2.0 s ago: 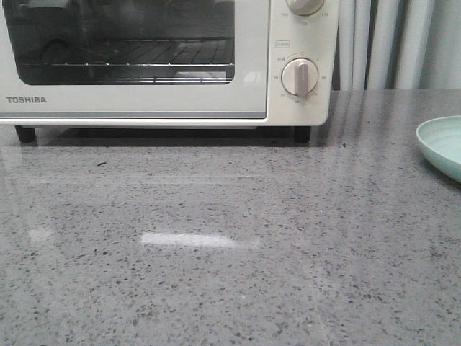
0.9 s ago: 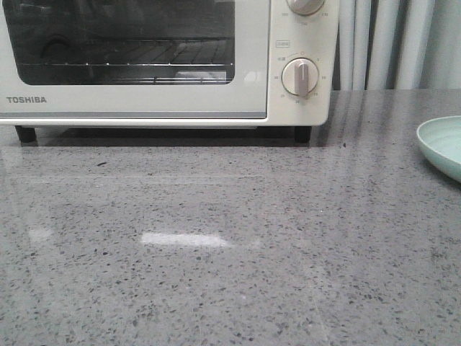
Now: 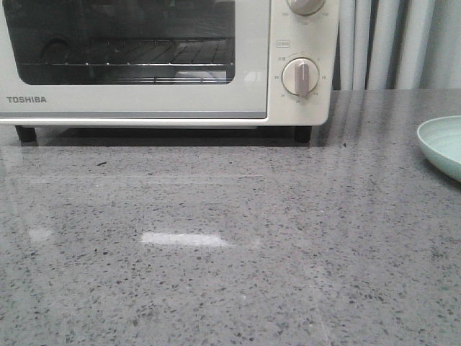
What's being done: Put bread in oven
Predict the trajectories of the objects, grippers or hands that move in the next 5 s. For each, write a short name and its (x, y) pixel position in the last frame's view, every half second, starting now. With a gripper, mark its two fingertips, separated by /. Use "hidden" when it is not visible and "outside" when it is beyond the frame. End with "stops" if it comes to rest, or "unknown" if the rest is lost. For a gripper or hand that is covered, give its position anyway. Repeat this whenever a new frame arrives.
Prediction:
oven door with glass window: (131, 50) (131, 50) (131, 50) (131, 64) (130, 100) (129, 135) (128, 156) stops
wire oven rack: (140, 55) (140, 55) (140, 55) (140, 57) (138, 64) (136, 70) (135, 74) stops

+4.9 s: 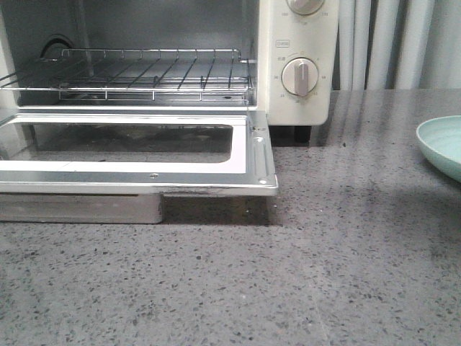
golden croissant bread: hidden hidden hidden (170, 29) (176, 49) (178, 53) stops
black gripper: outside outside outside (165, 17)/(121, 12) (140, 32)/(121, 24) outside outside outside outside outside outside

